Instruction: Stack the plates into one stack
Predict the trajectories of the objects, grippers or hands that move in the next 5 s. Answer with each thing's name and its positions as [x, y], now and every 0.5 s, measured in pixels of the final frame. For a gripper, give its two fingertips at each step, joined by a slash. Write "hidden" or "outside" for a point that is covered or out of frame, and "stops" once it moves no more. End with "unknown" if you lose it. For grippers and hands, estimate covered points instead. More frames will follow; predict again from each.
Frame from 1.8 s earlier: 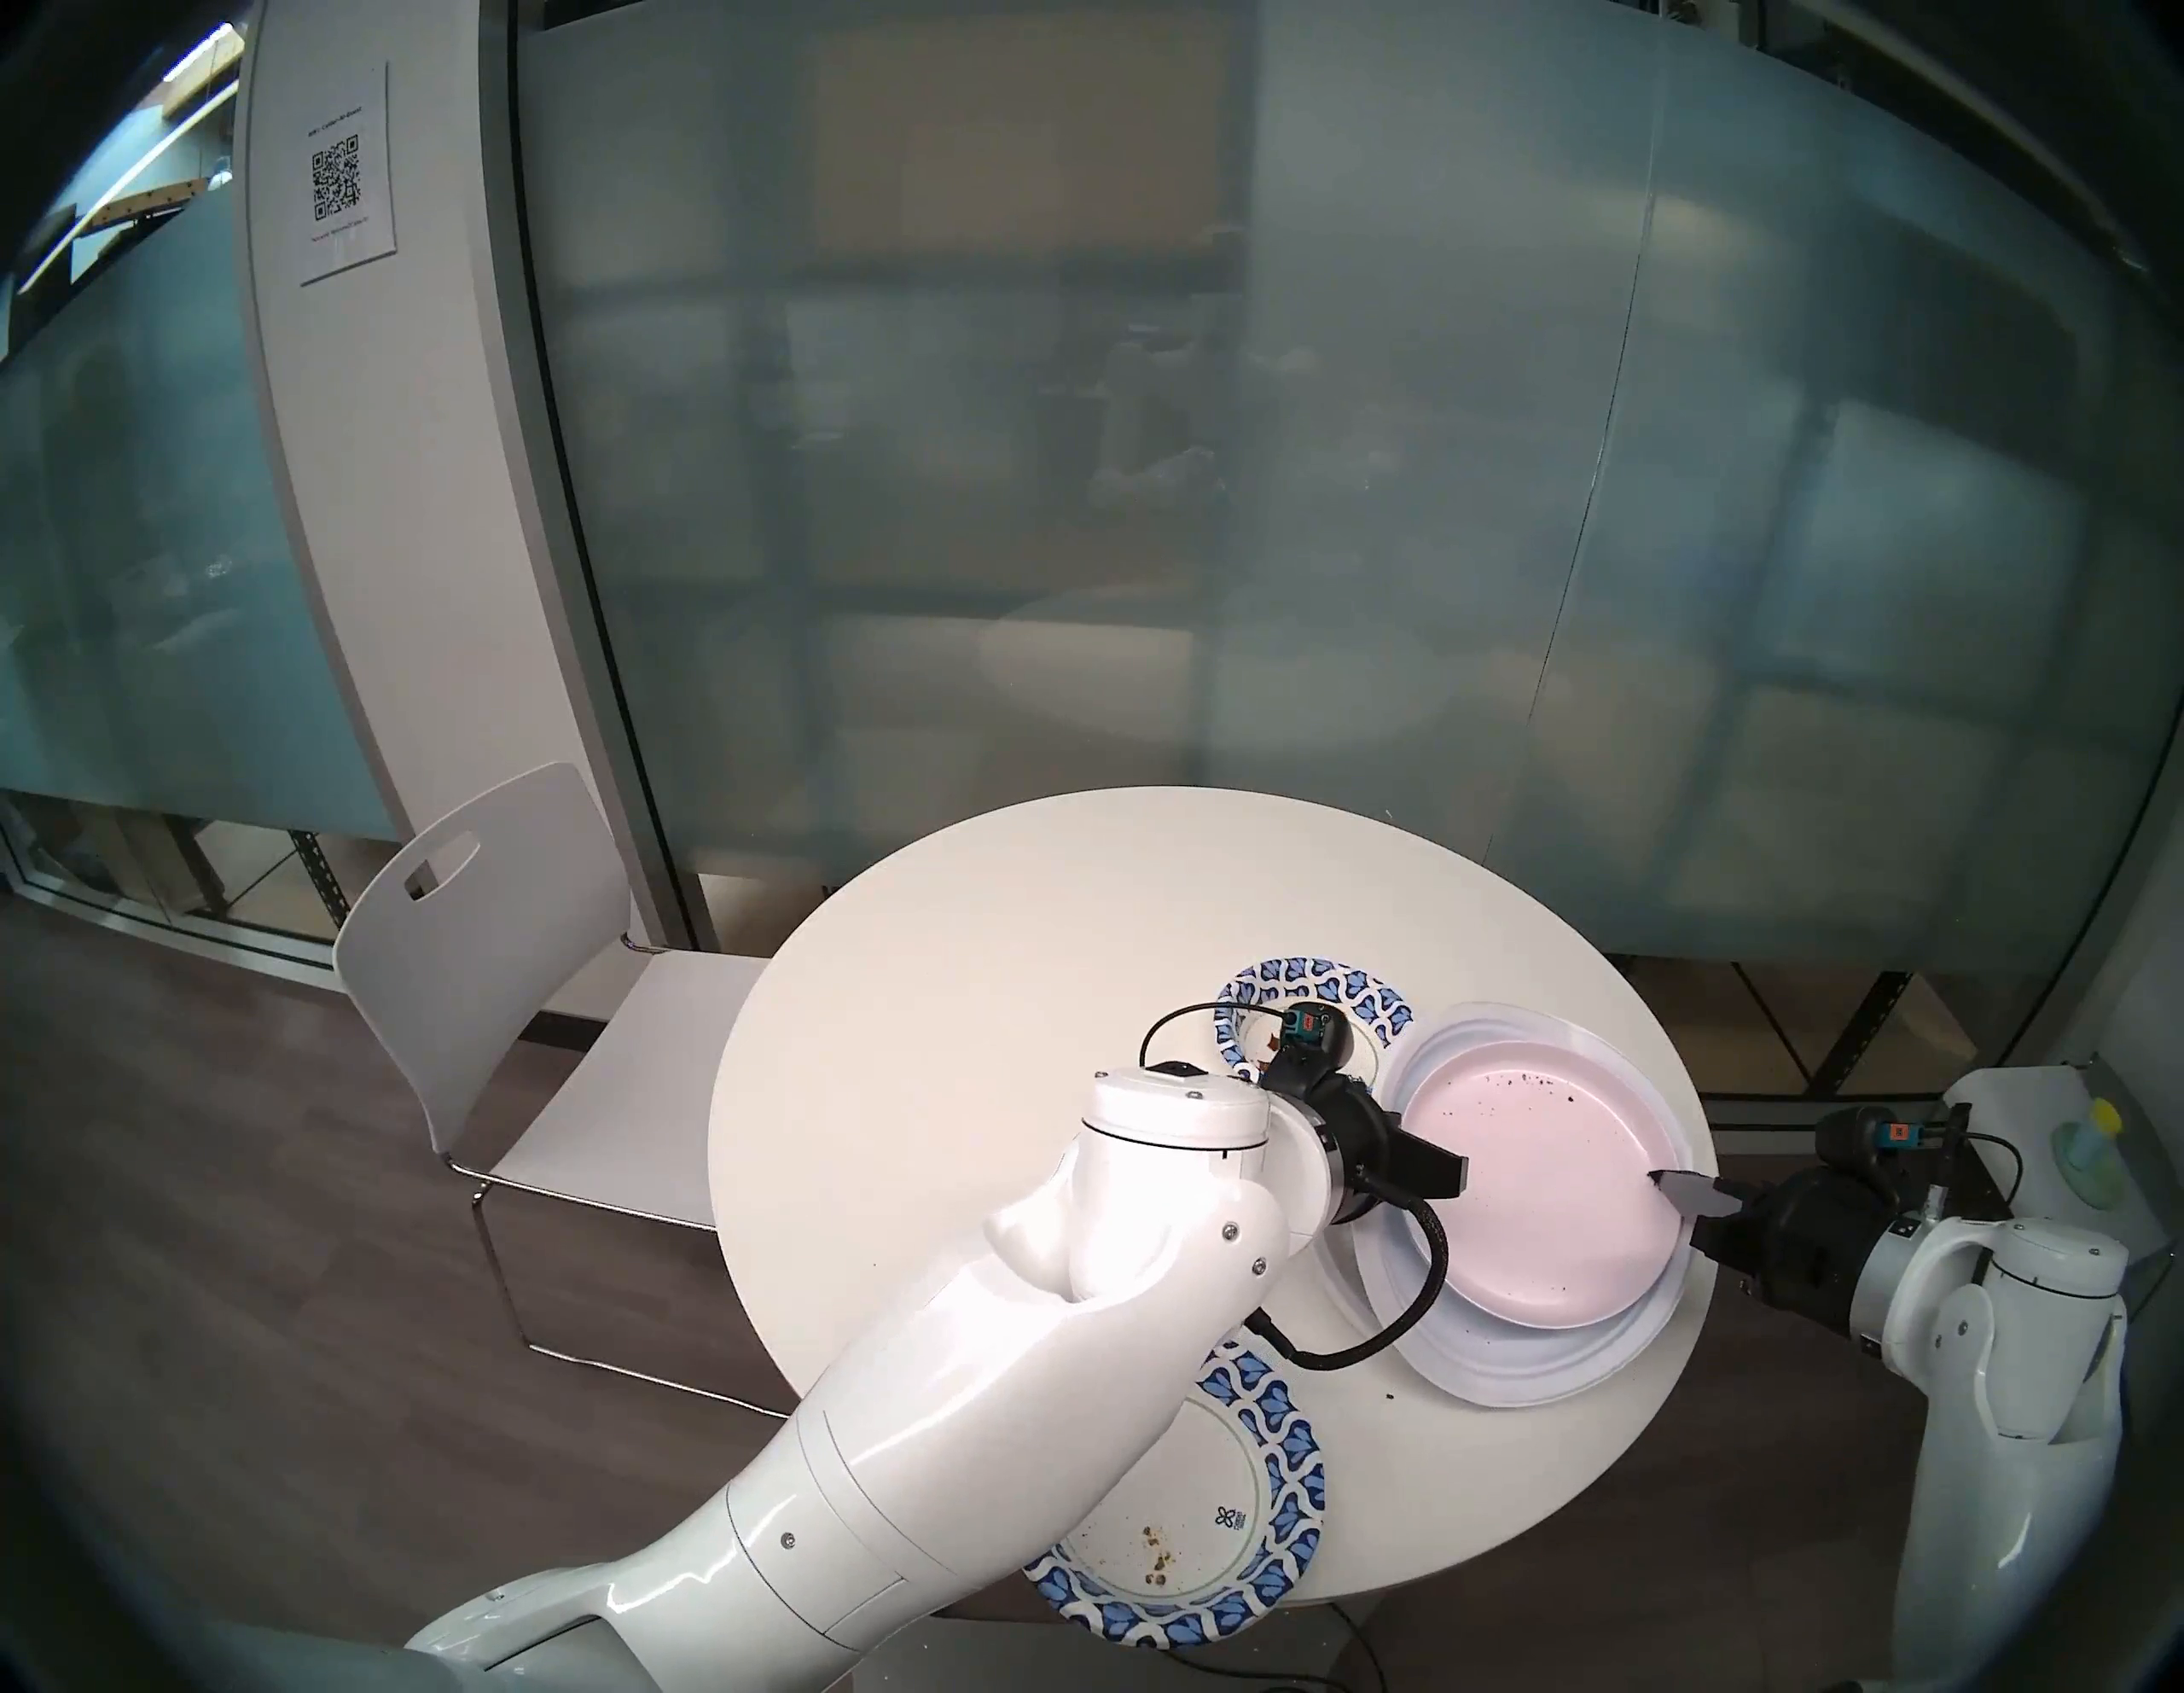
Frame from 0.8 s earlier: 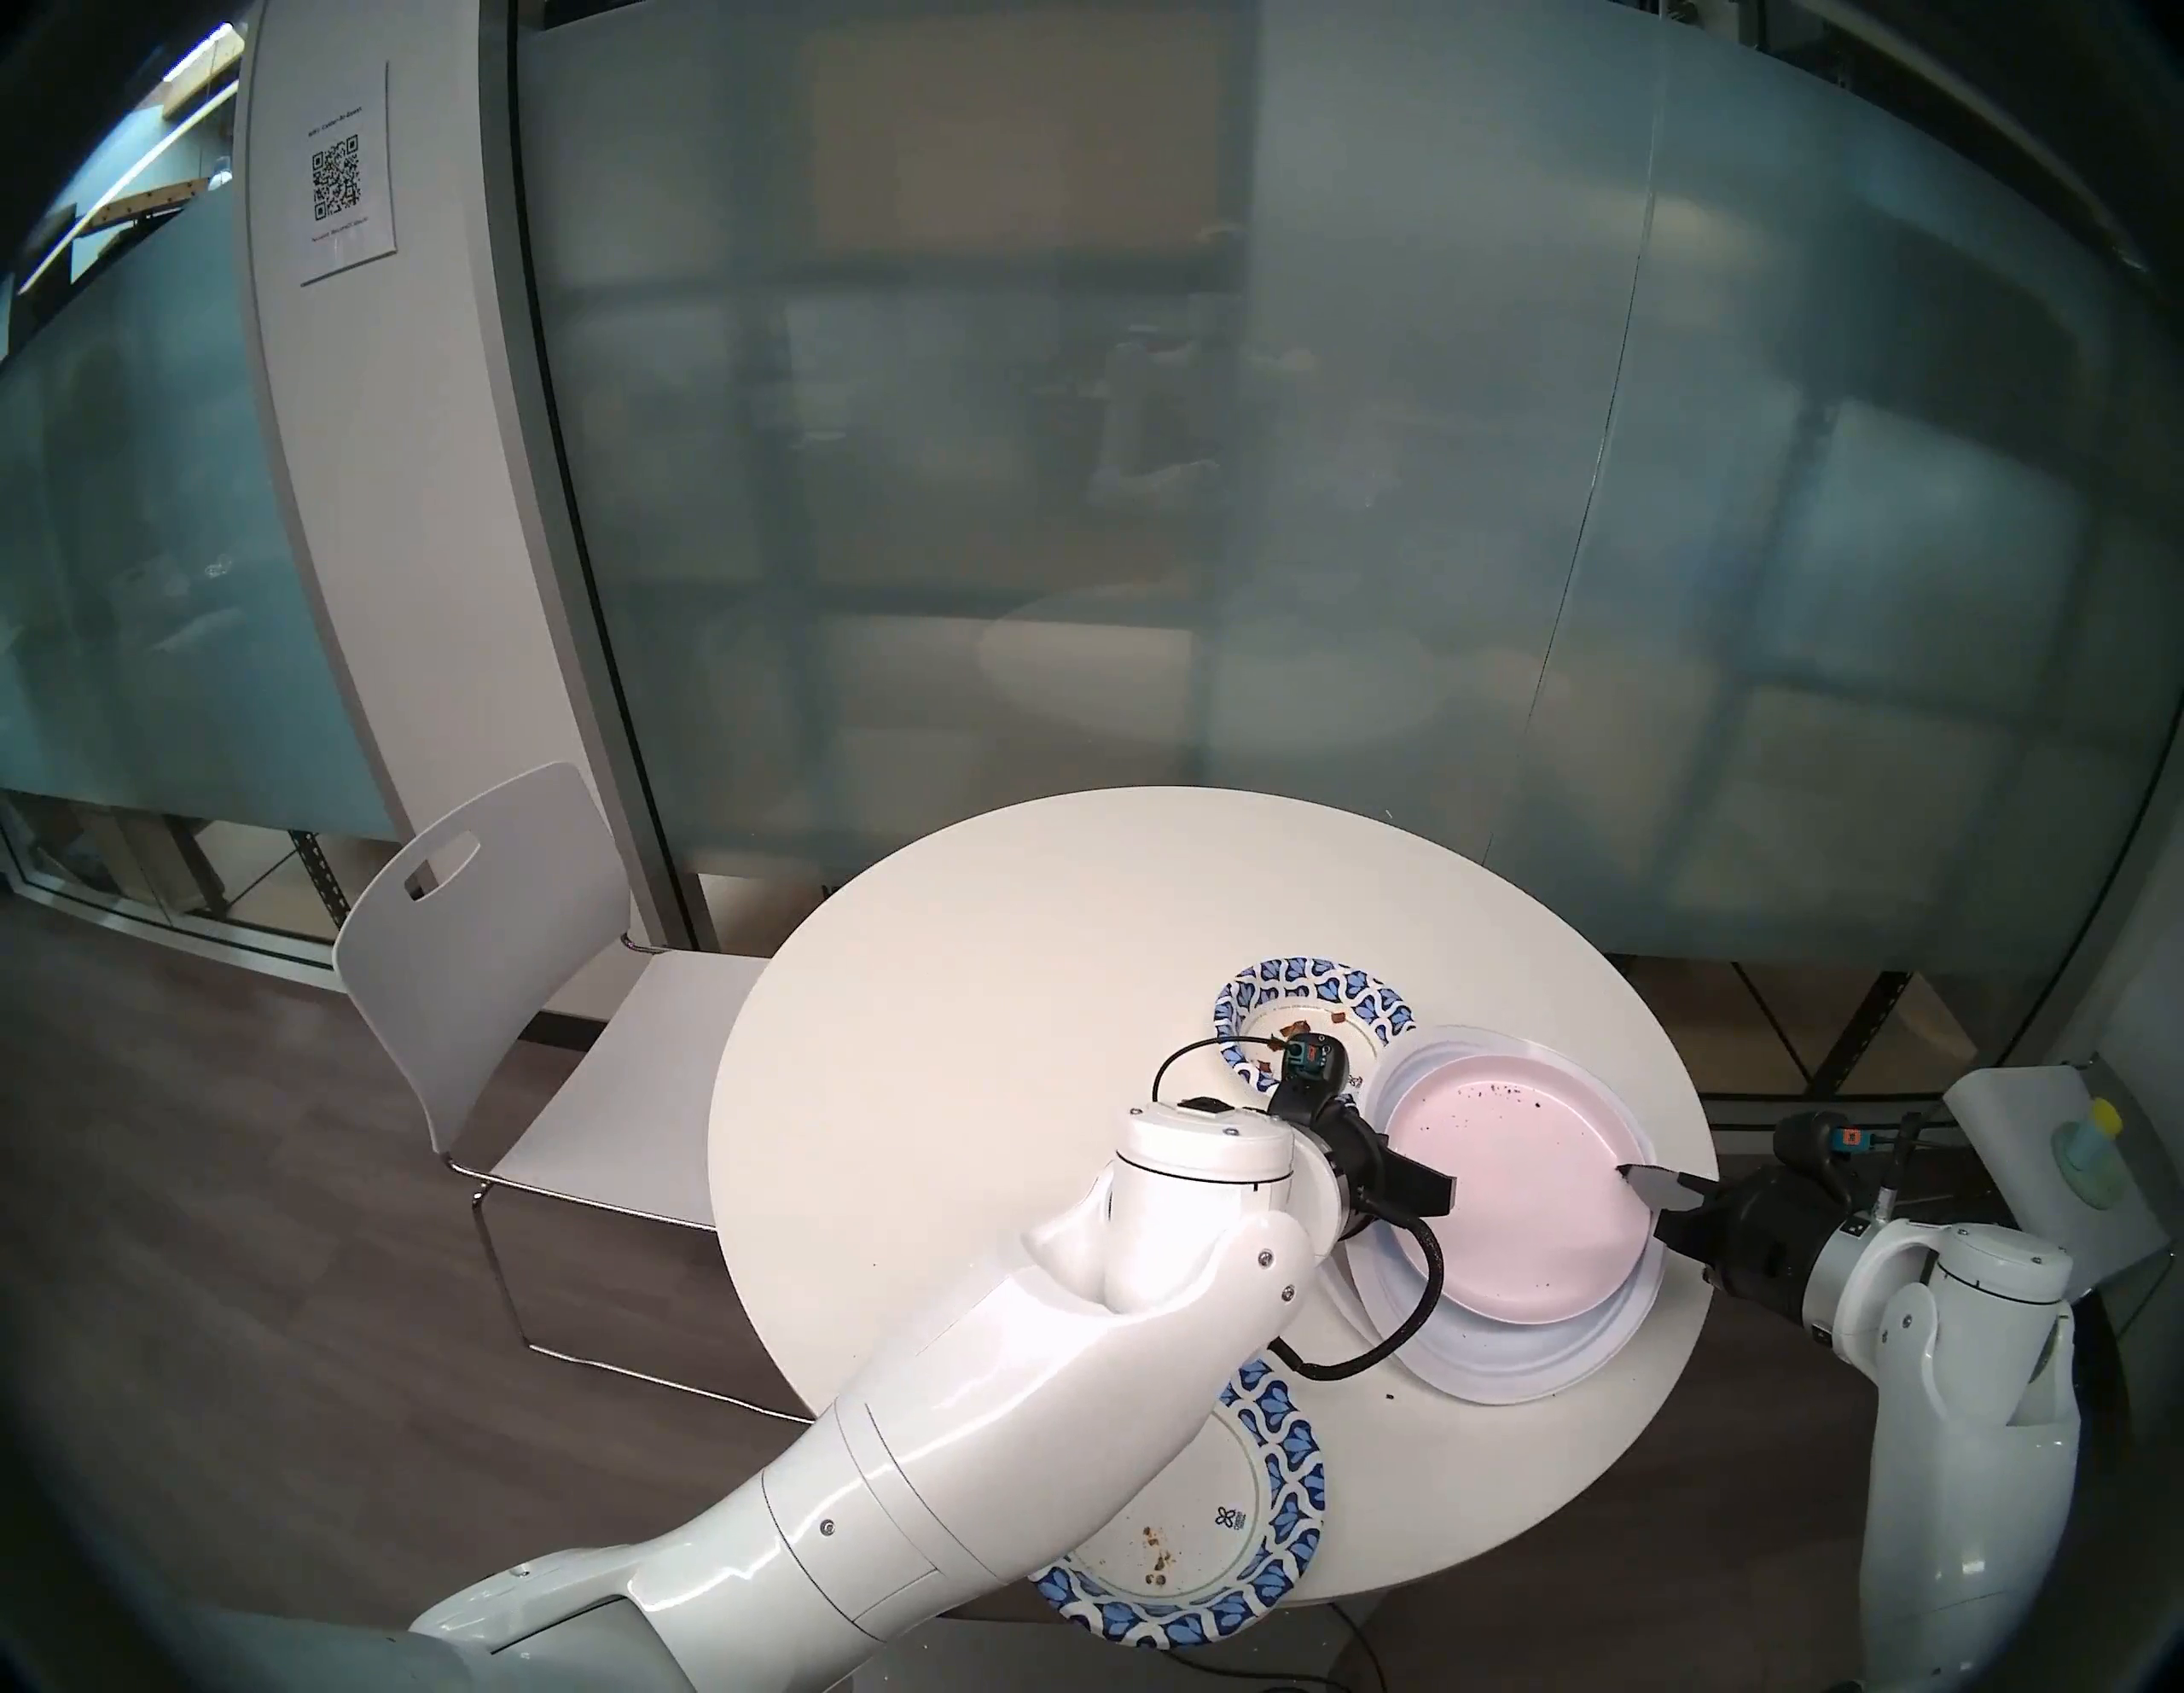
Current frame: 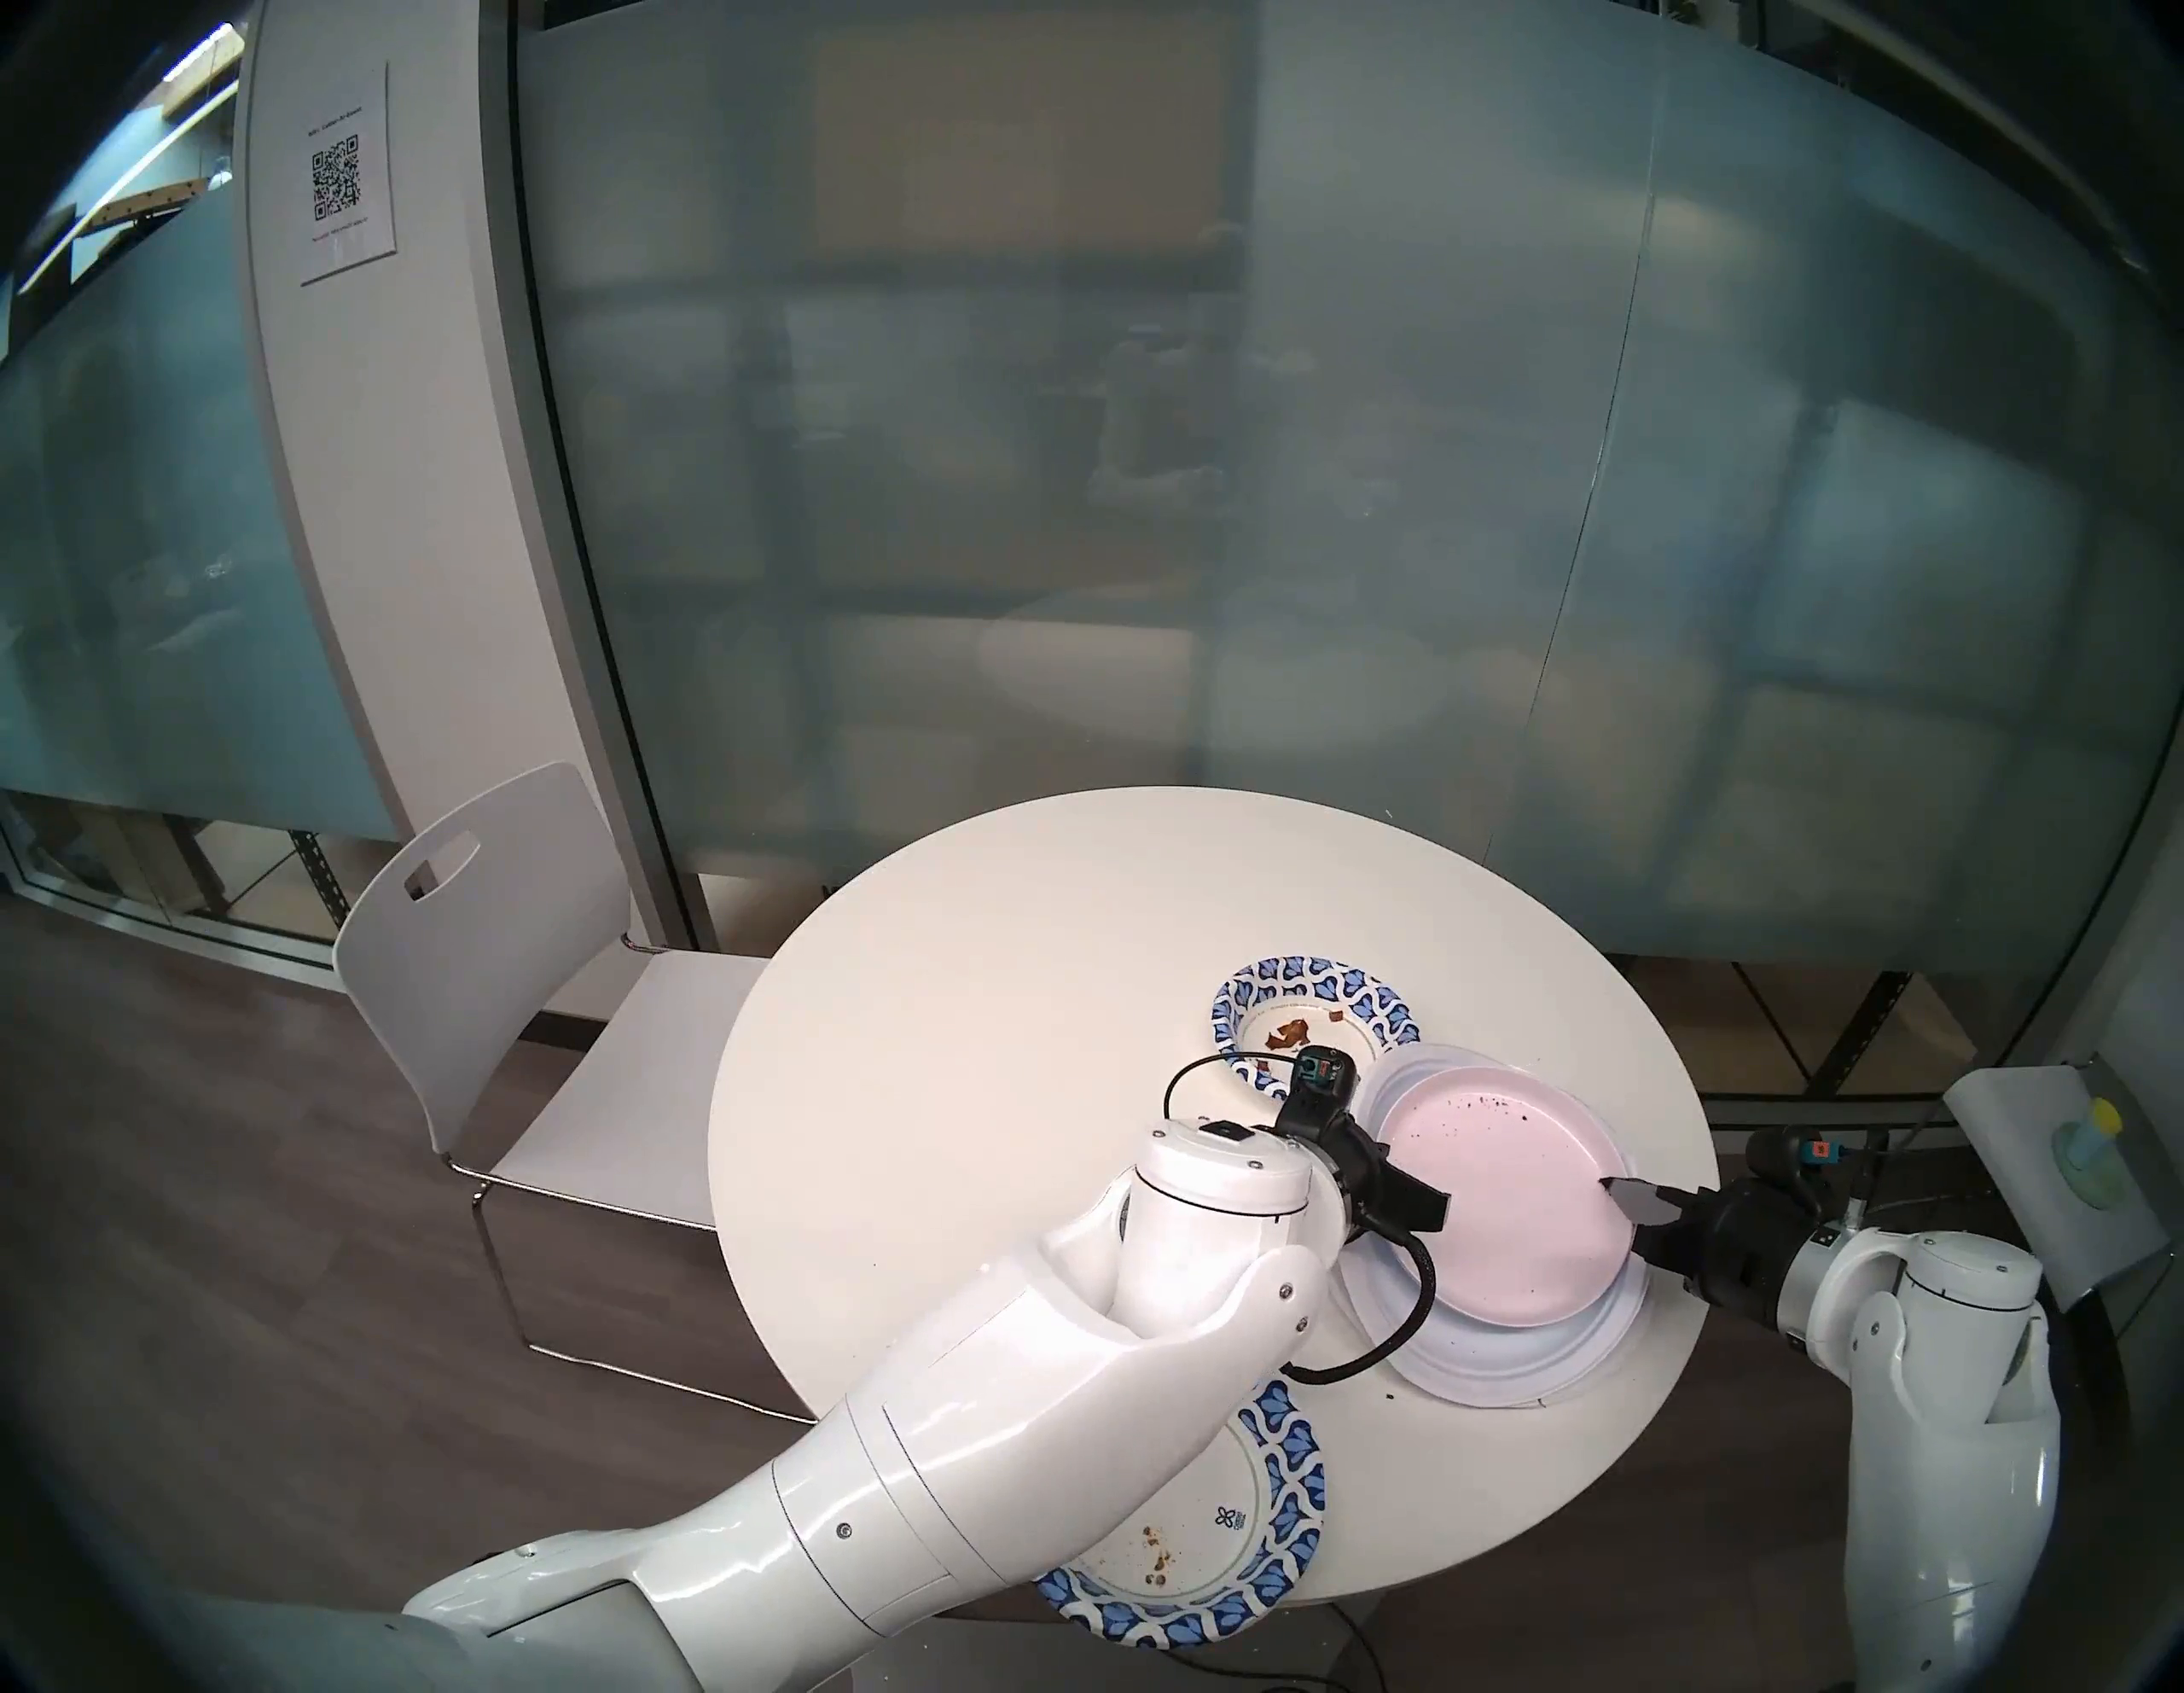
robot's left gripper: [1361, 1141]/[1373, 1144] [1314, 1137]/[1386, 1159] [1304, 1108]/[1393, 1135] [1285, 1085]/[1385, 1113] [1283, 1086]/[1386, 1116] [1274, 1091]/[1379, 1122] [1263, 1090]/[1367, 1121] [1252, 1087]/[1355, 1117] [1199, 1046]/[1302, 1069] [1158, 1057]/[1260, 1088] [1131, 1057]/[1233, 1088]
robot's right gripper: [1606, 1183]/[1604, 1182] [1610, 1196]/[1607, 1196] [1605, 1197]/[1602, 1197] [1606, 1191]/[1603, 1191] [1609, 1200]/[1606, 1200] [1625, 1222]/[1622, 1222] [1619, 1221]/[1601, 1222] [1667, 1205]/[1619, 1208] [1634, 1171]/[1579, 1174] [1570, 1139]/[1525, 1143] [1567, 1125]/[1524, 1129]

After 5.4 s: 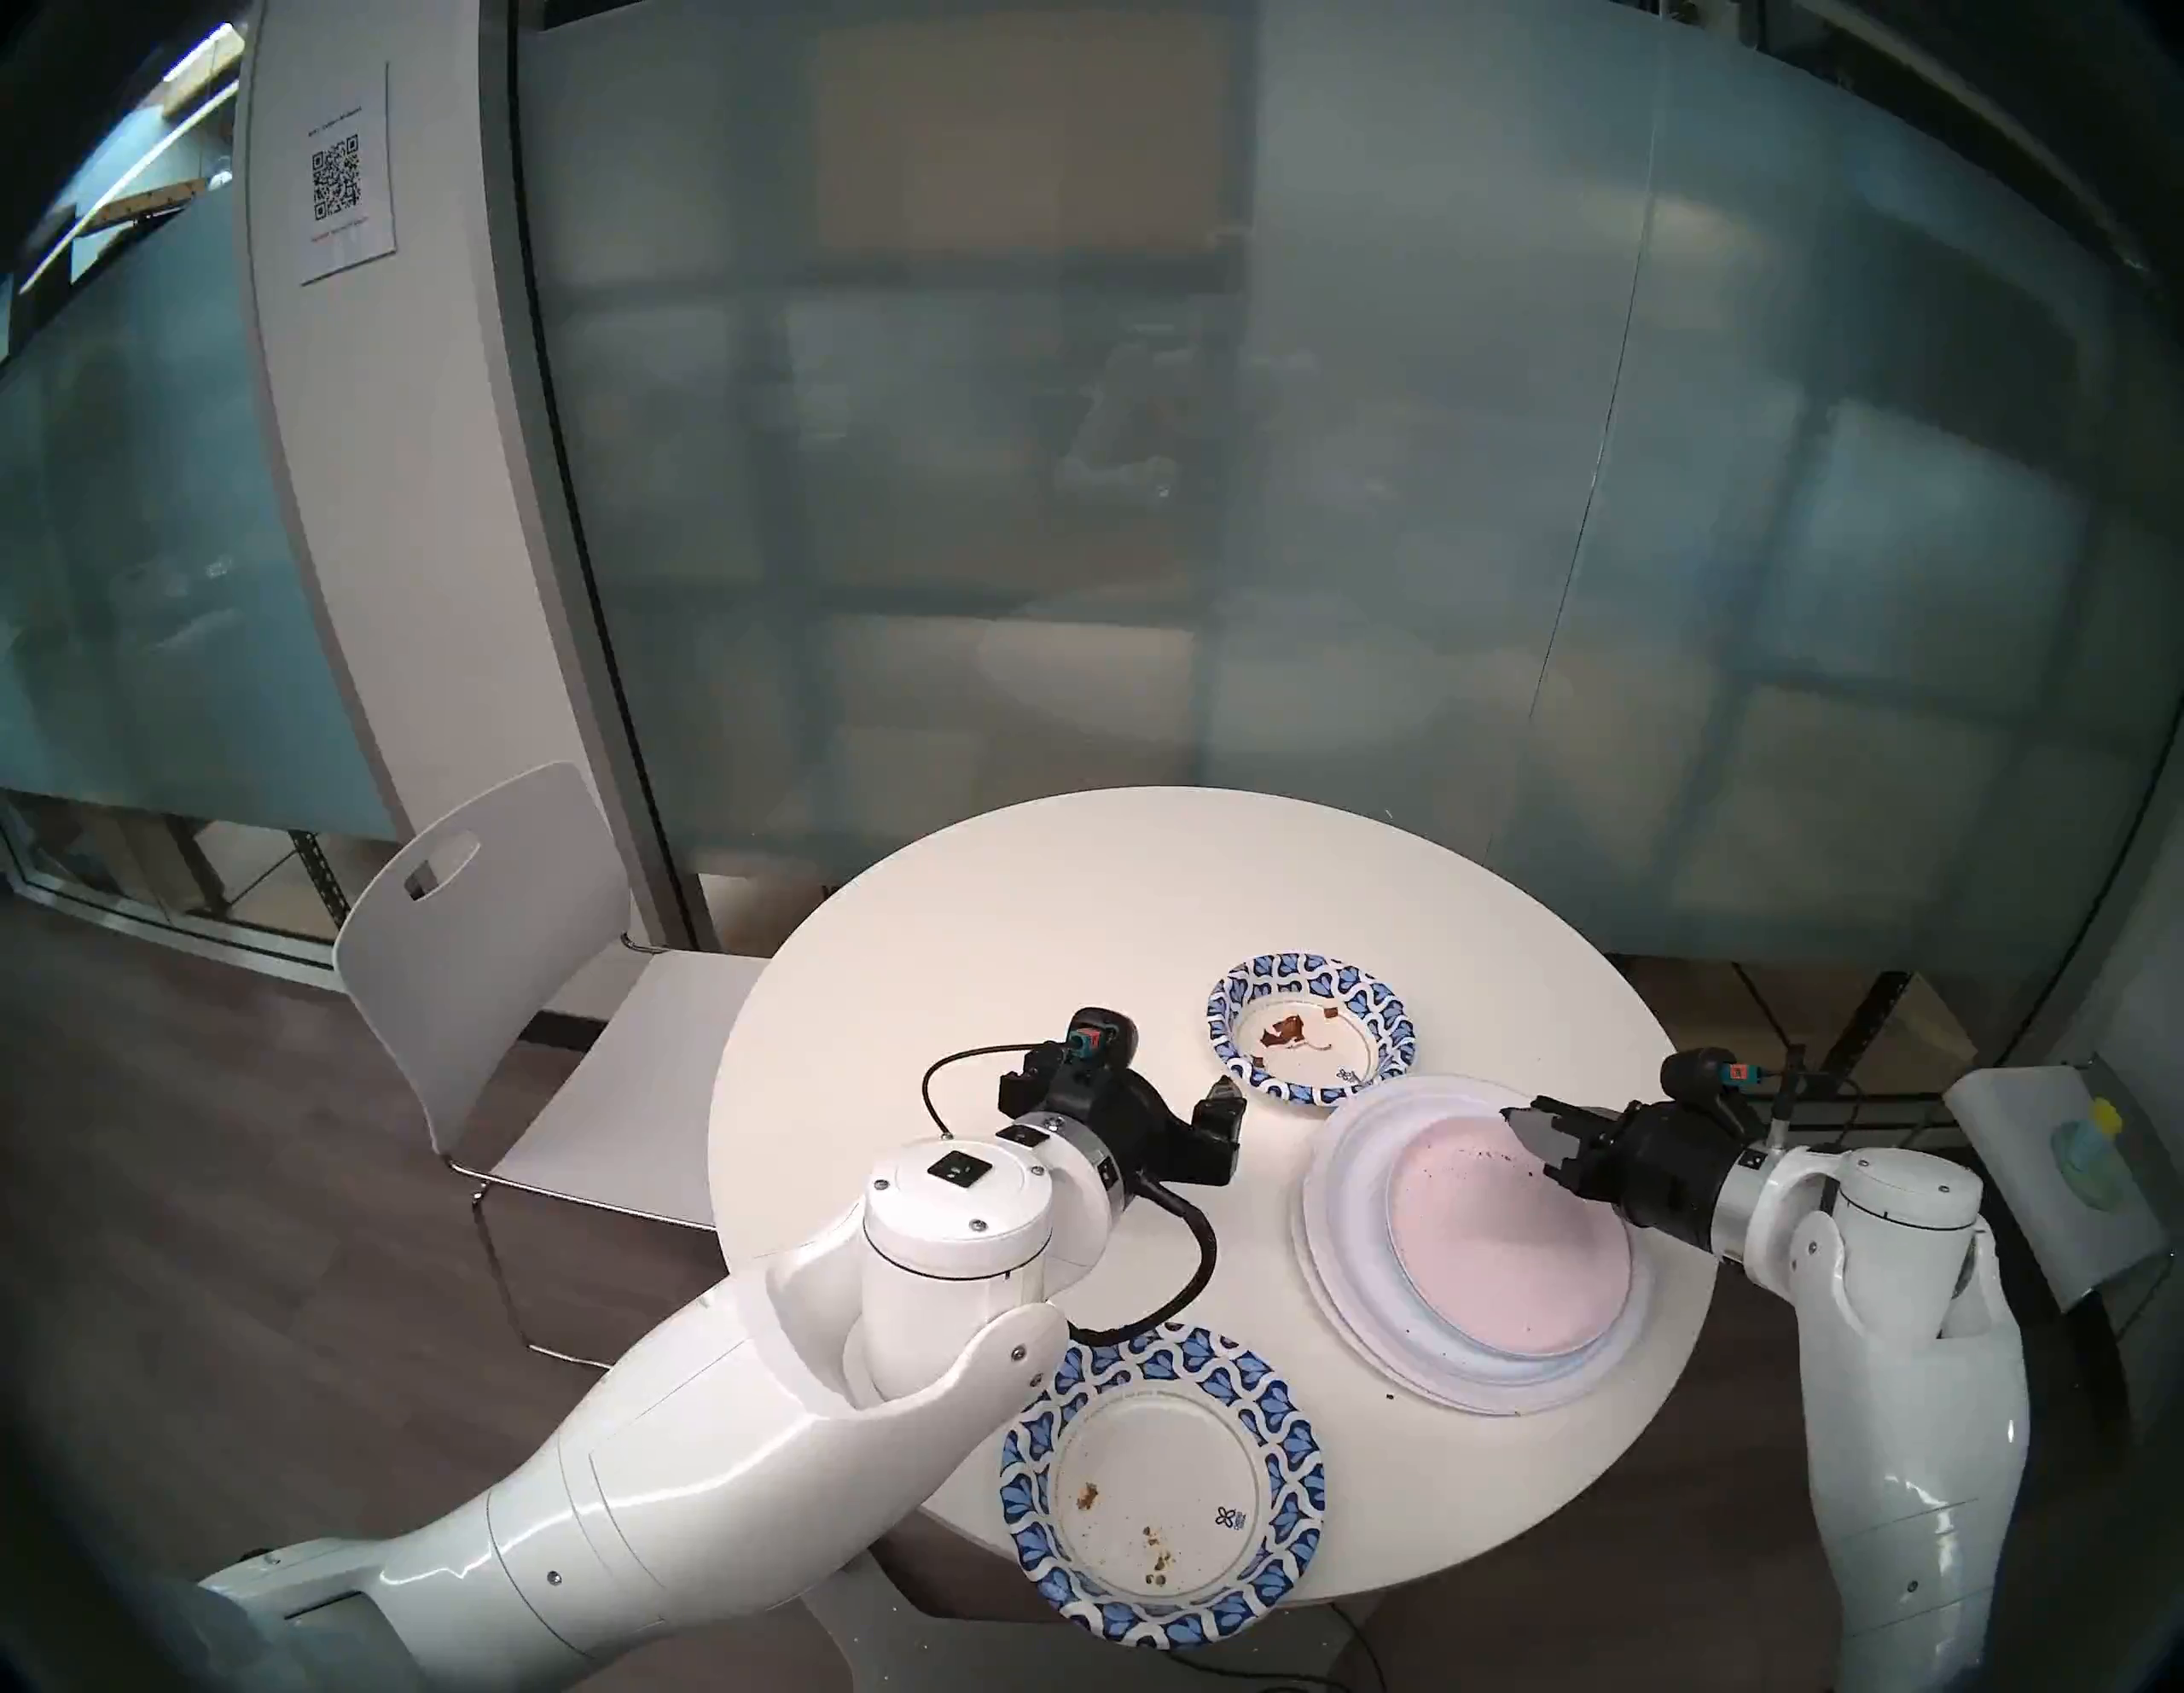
robot's left gripper: [1121, 1047]/[1223, 1075] [1110, 1042]/[1213, 1068] [1098, 1037]/[1199, 1058] [1077, 1029]/[1177, 1047] [1066, 1028]/[1165, 1047] [1065, 1021]/[1164, 1039] [1065, 1019]/[1164, 1037] [1063, 1019]/[1163, 1036] [1054, 1020]/[1154, 1037] [1035, 1018]/[1134, 1034] [1022, 1020]/[1120, 1034]
robot's right gripper: [1535, 1106]/[1497, 1110] [1497, 1061]/[1466, 1065] [1454, 1024]/[1424, 1028] [1426, 1015]/[1396, 1017] [1410, 1024]/[1381, 1026] [1401, 1018]/[1375, 1020] [1414, 973]/[1388, 975] [1434, 1001]/[1390, 1004] [1422, 1031]/[1374, 1036] [1406, 1047]/[1363, 1052] [1384, 1019]/[1349, 1023]

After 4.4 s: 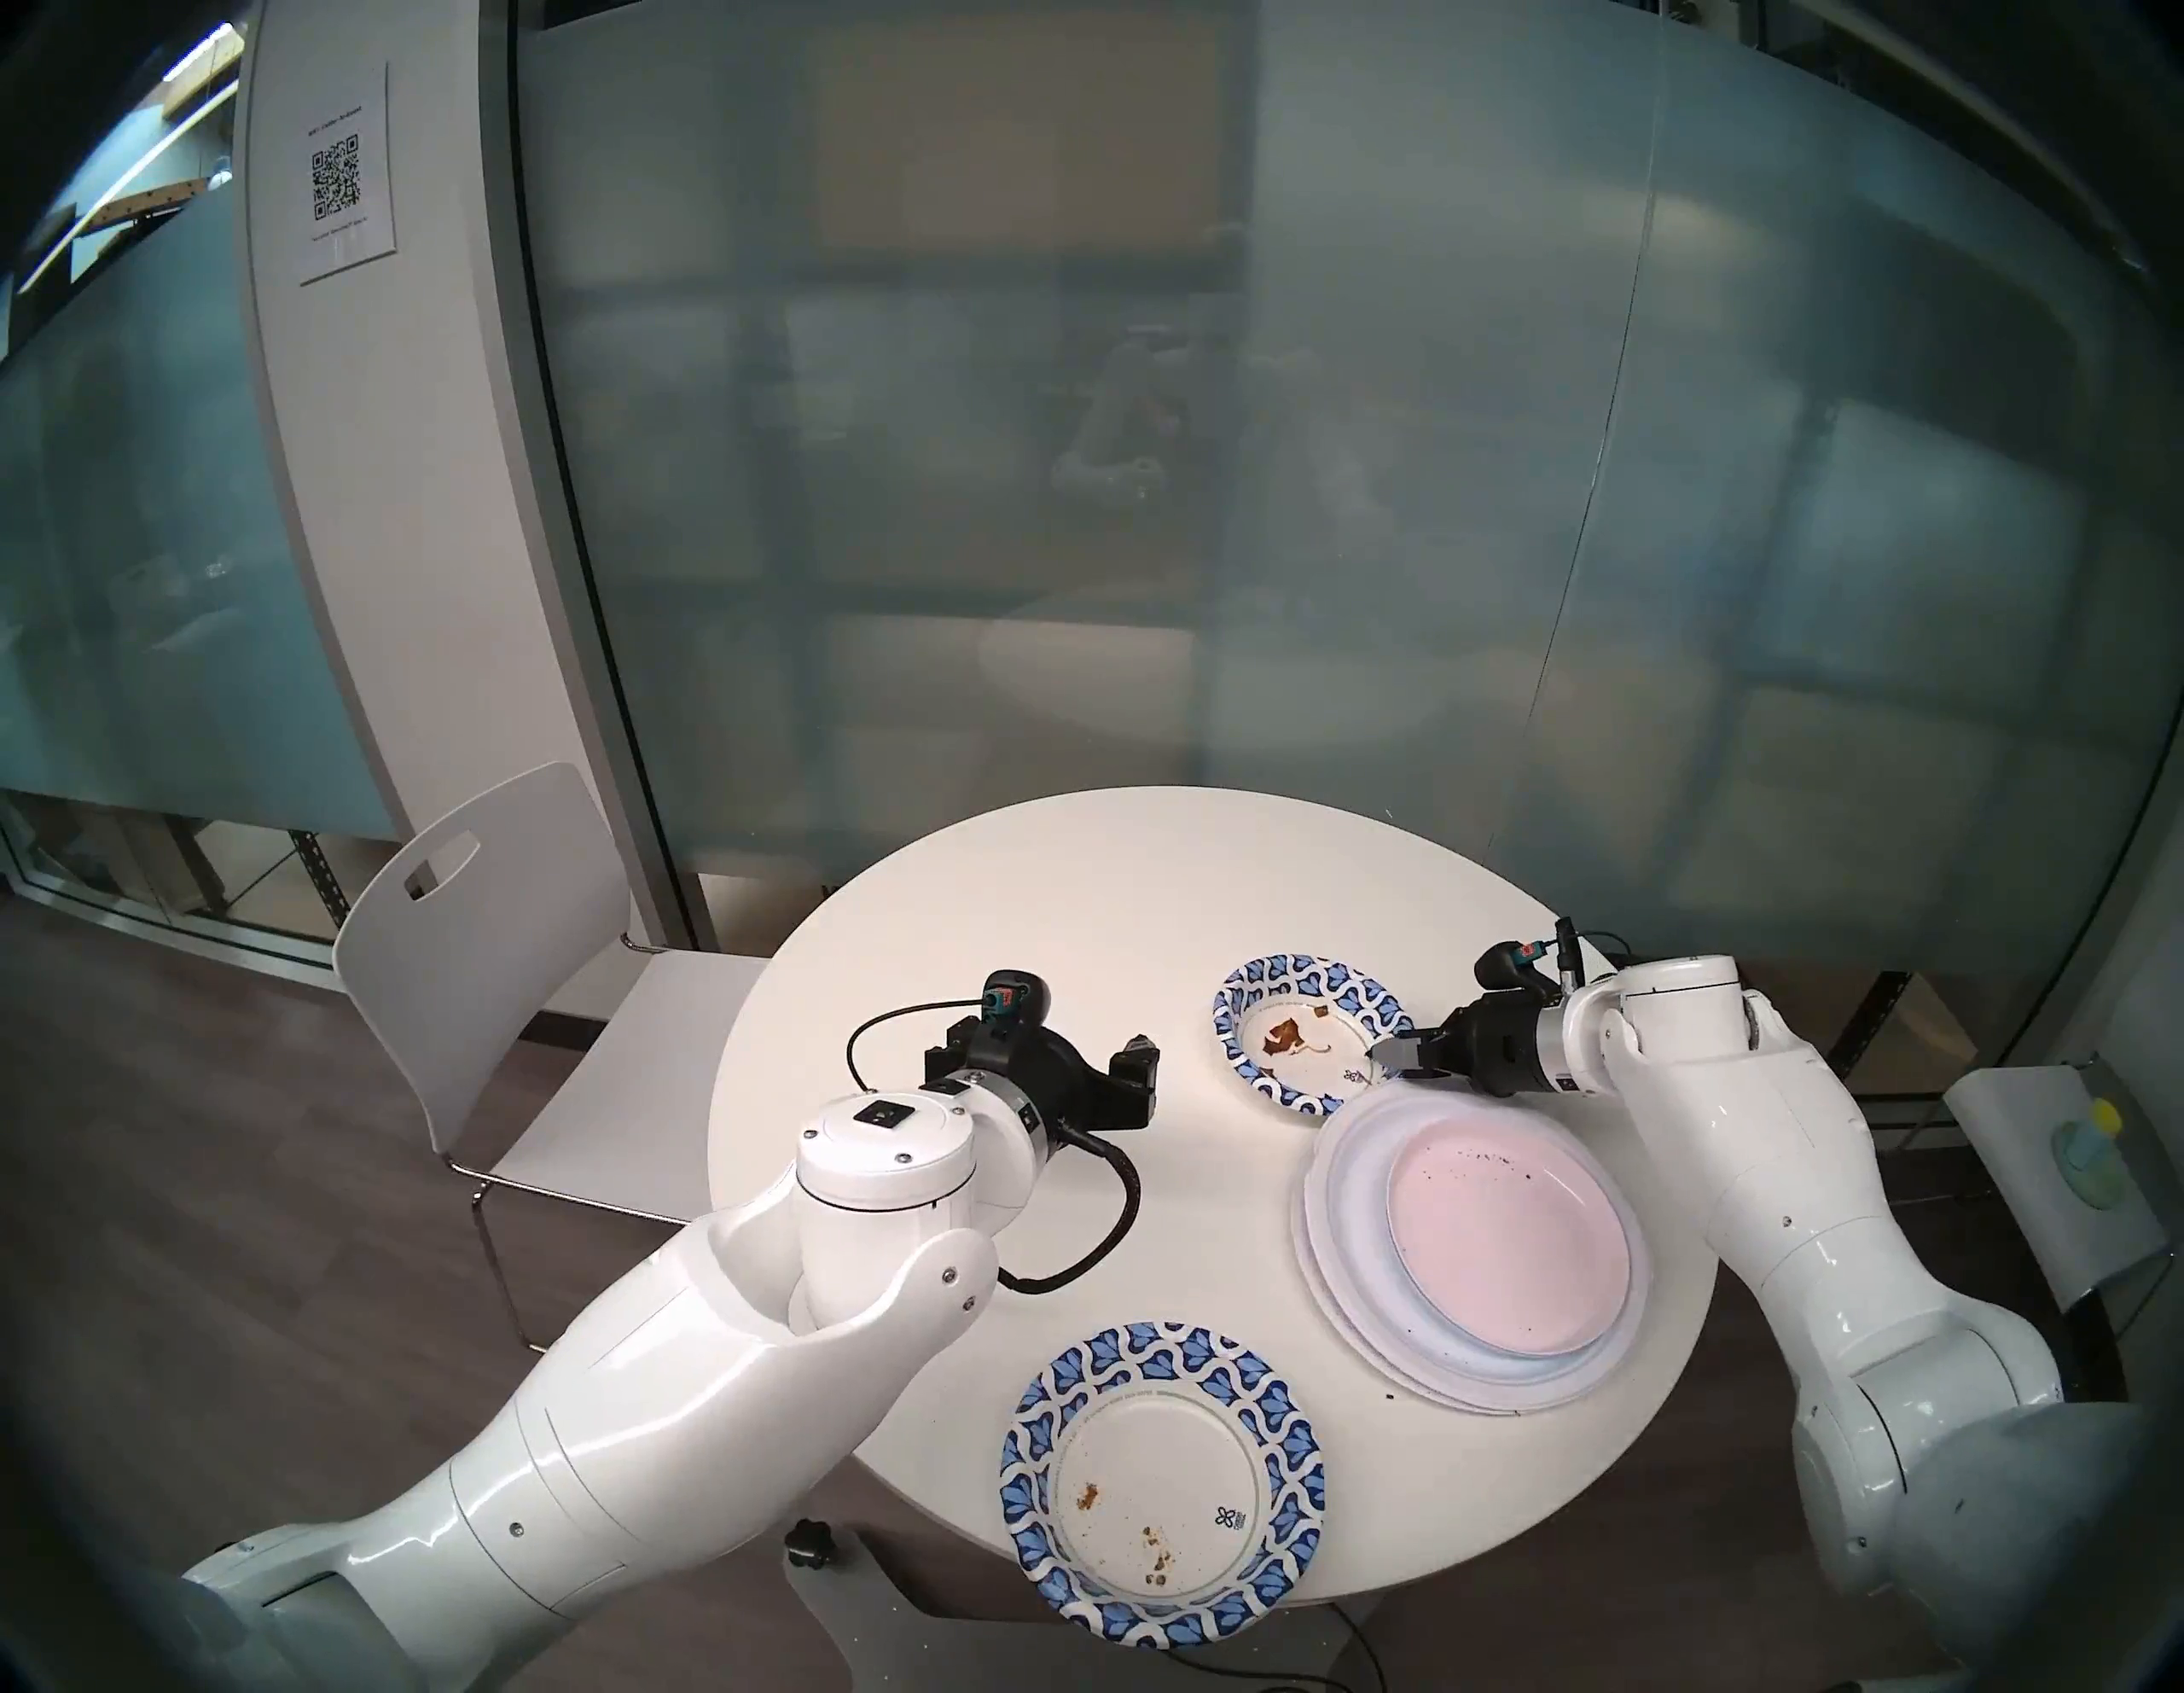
small blue patterned paper plate: [1317, 1038] [1315, 1034] [1312, 1030] [1316, 1019] [1341, 976] [1378, 986] [1423, 1031] [1460, 1084] [1485, 1148] [1525, 1221] [1550, 1280]
robot's right gripper: [1410, 1047]/[1365, 1052] [1390, 1025]/[1347, 1030] [1372, 1014]/[1353, 1016] [1368, 1002]/[1363, 1002] [1391, 947]/[1387, 947] [1447, 949]/[1444, 947] [1485, 996]/[1482, 995] [1524, 1054]/[1521, 1054] [1545, 1113]/[1542, 1113] [1600, 1190]/[1597, 1189] [1634, 1256]/[1630, 1255]

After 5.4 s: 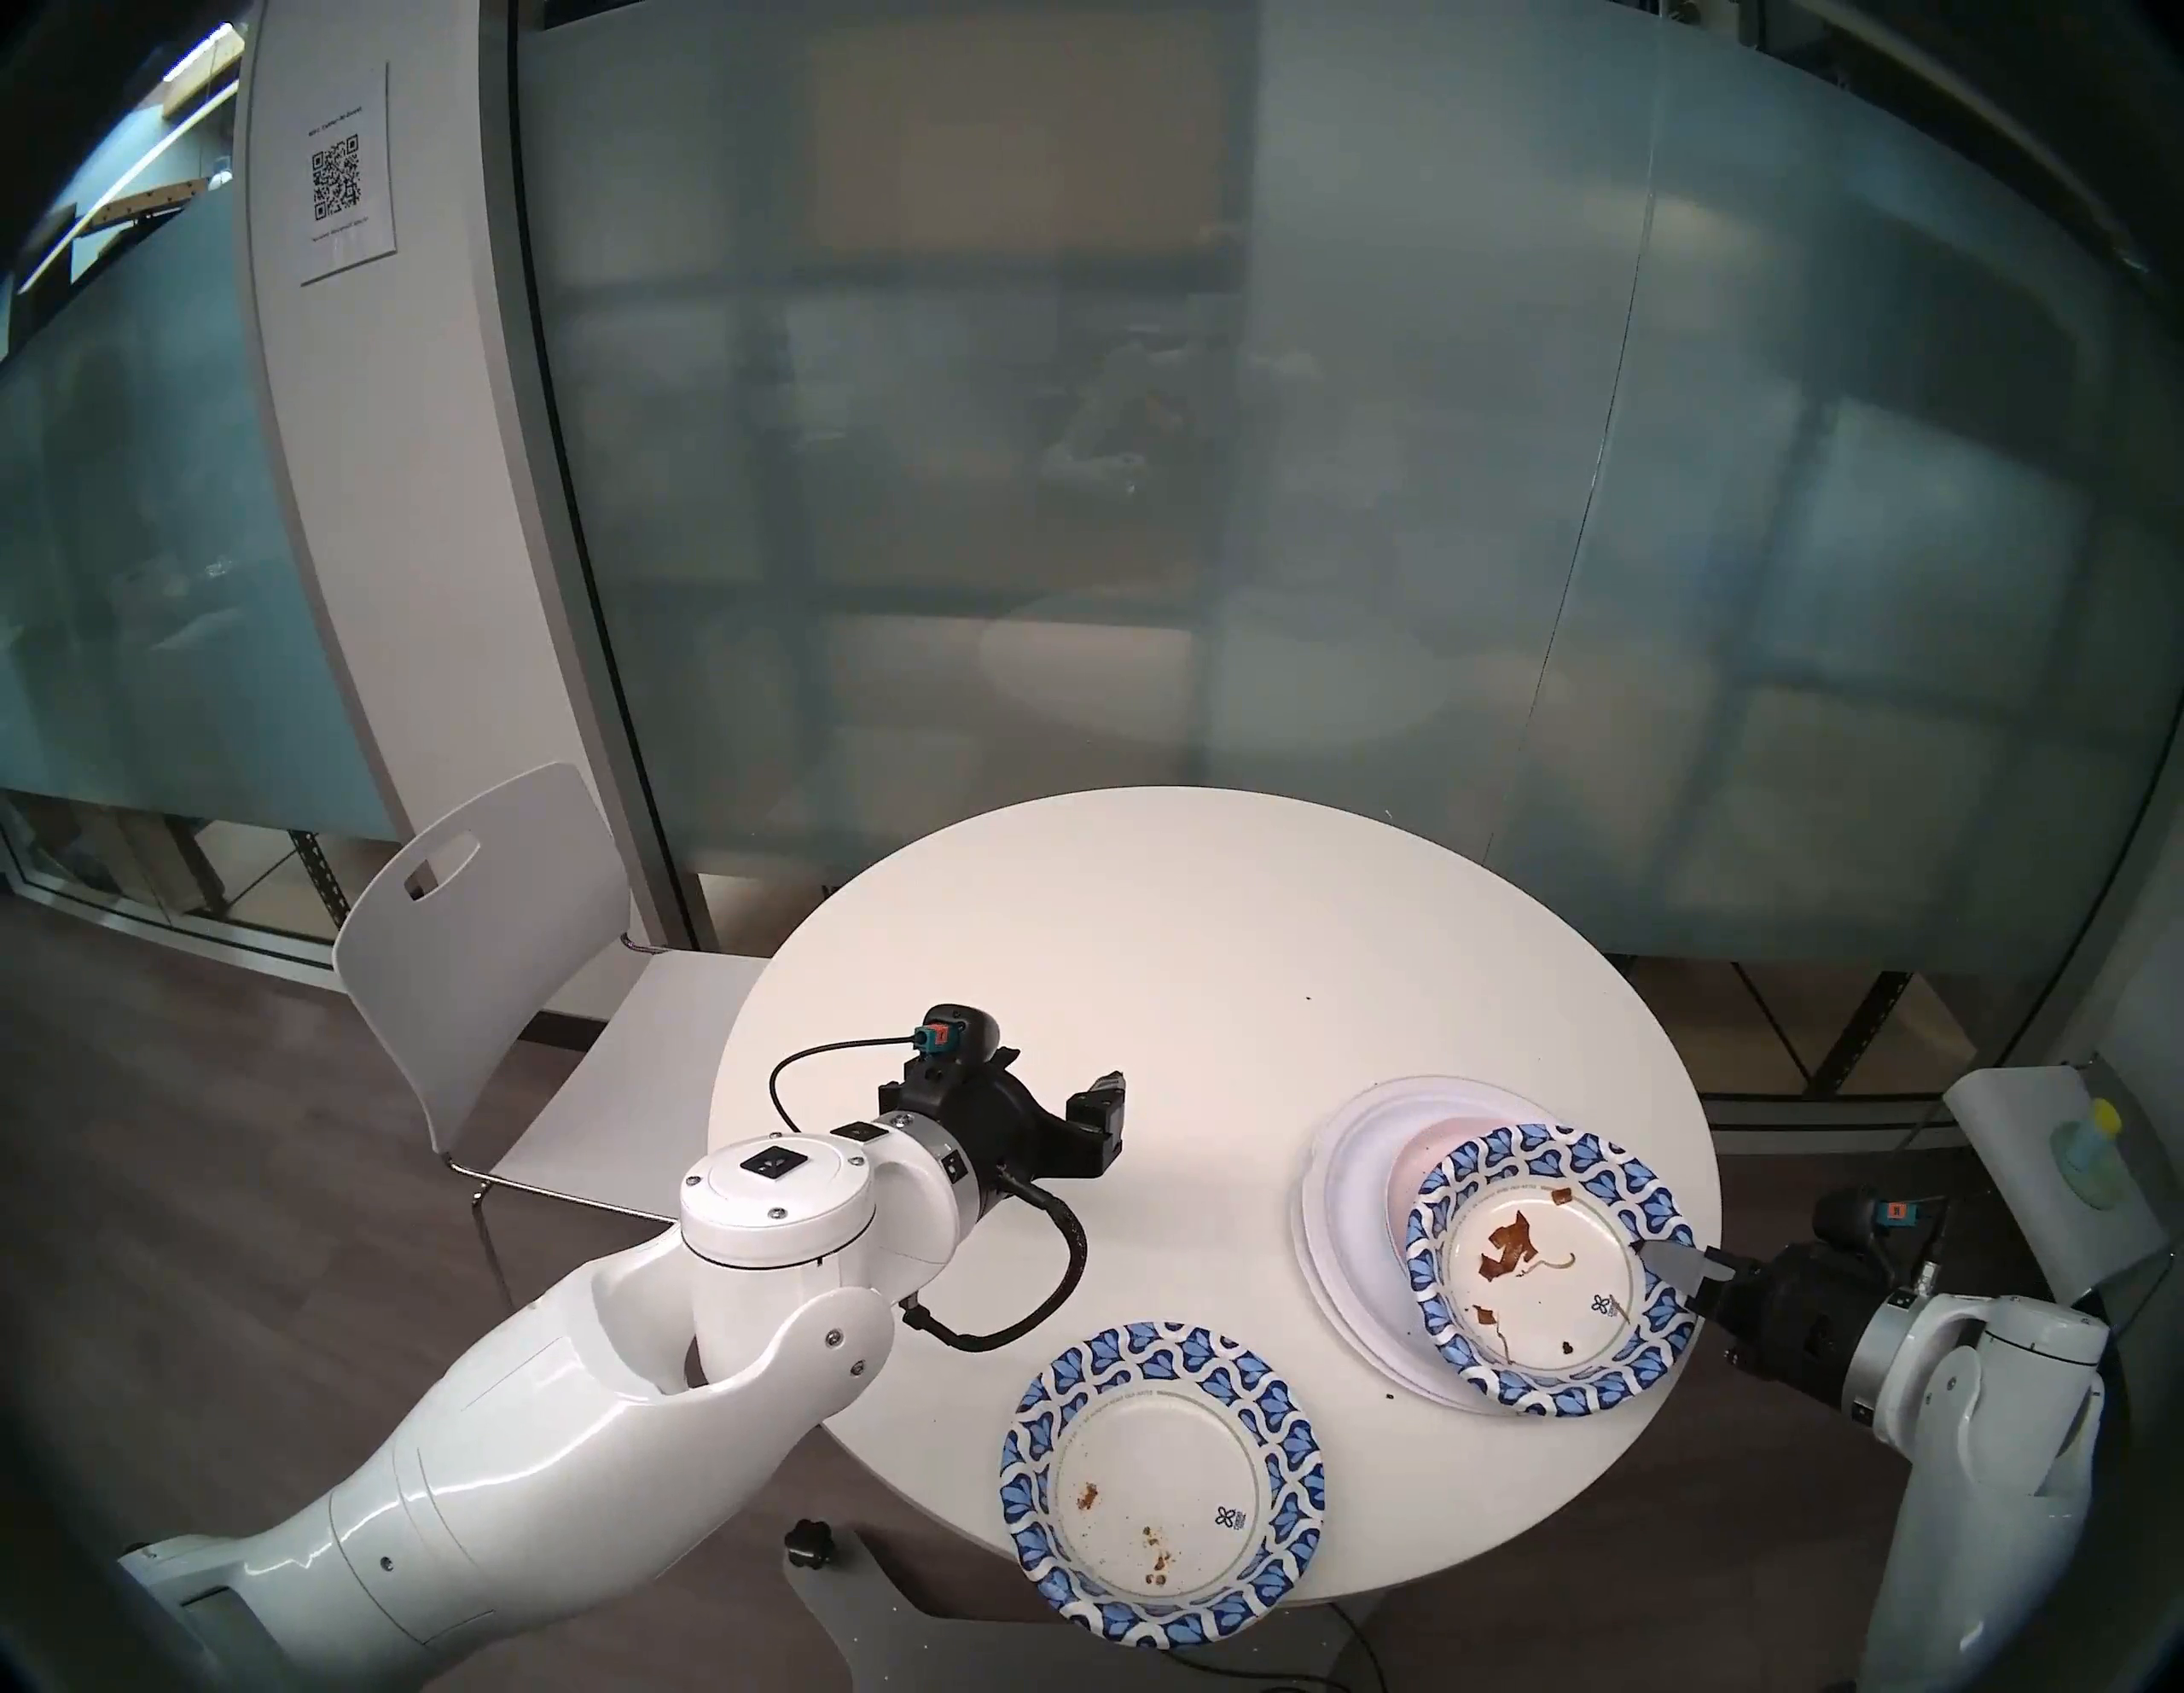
small blue patterned paper plate: [1553, 1266] [1556, 1239] [1537, 1233] [1524, 1230] [1529, 1236] stops
robot's left gripper: [1016, 1052]/[1116, 1071] [1011, 1043]/[1112, 1062] [1006, 1035]/[1106, 1052] [996, 1032]/[1096, 1049] [991, 1029]/[1091, 1046] [986, 1025]/[1086, 1041] [971, 1015]/[1071, 1030] [972, 1015]/[1071, 1031] [984, 1022]/[1085, 1040] [974, 1018]/[1074, 1034] [952, 1012]/[1051, 1026]
robot's right gripper: [1639, 1245]/[1635, 1244] [1639, 1225]/[1636, 1224] [1605, 1196]/[1601, 1195] [1609, 1200]/[1587, 1196] [1630, 1215]/[1583, 1215] [1610, 1229]/[1552, 1242] [1638, 1221]/[1577, 1239] [1701, 1226]/[1638, 1244] [1721, 1280]/[1691, 1285] [1665, 1291]/[1659, 1292] [1650, 1287]/[1640, 1288]

